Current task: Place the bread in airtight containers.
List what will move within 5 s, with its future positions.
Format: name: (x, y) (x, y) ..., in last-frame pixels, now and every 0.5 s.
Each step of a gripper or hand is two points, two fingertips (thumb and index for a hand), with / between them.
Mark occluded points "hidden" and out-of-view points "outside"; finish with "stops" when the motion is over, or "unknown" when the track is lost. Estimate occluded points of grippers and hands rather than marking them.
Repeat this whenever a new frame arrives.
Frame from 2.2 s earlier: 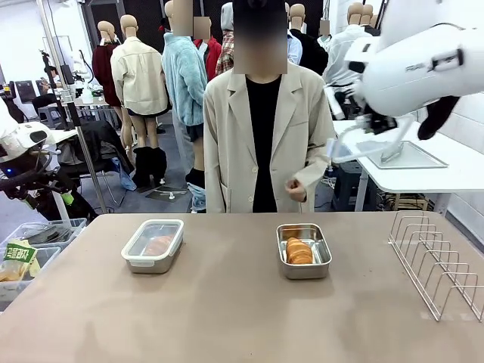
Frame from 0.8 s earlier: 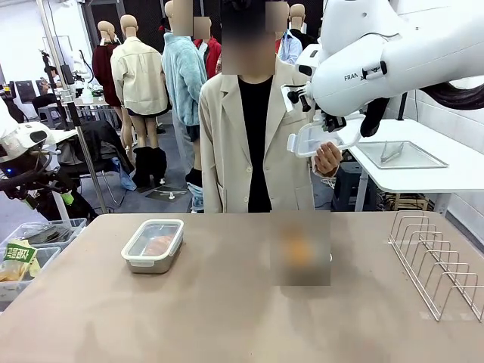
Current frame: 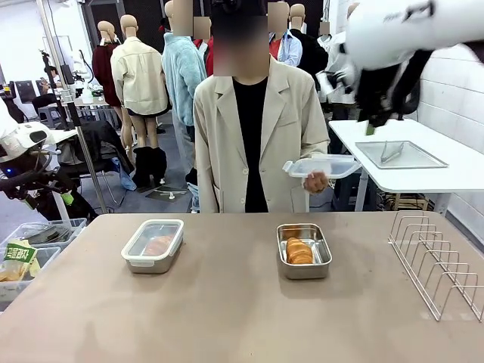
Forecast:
clear plastic lid: (322, 166) (318, 150) (299, 154) (294, 157) (279, 165) (282, 171) (296, 207) (303, 236) (303, 240) (304, 243) (304, 244)
hand on the left: outside outside outside outside (242, 171)/(253, 181) (264, 172)/(265, 181) (282, 209)/(268, 217) (286, 239)/(269, 247) (288, 244)/(278, 255) (289, 249)/(288, 263) (290, 252)/(288, 274)
hand on the right: (309, 169)/(316, 173) (302, 157)/(312, 158) (286, 157)/(296, 160) (285, 160)/(294, 162) (291, 163)/(296, 176) (303, 170)/(299, 186) (318, 204)/(321, 218) (321, 234)/(336, 247) (321, 240)/(337, 258) (320, 247)/(338, 269) (320, 248)/(336, 273)
robot's right gripper: (362, 122)/(370, 134) (415, 126)/(437, 145) (419, 144)/(441, 162) stops

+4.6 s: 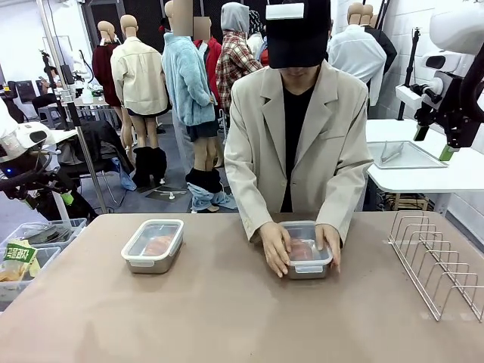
hand on the left: (290, 250)/(290, 265) (290, 252)/(287, 277) (313, 253)/(312, 271) (327, 258)/(312, 275) outside outside outside outside outside outside outside
hand on the right: (320, 248)/(338, 271) (321, 248)/(336, 273) (295, 219)/(301, 228) (299, 221)/(300, 228) outside outside outside outside outside outside outside

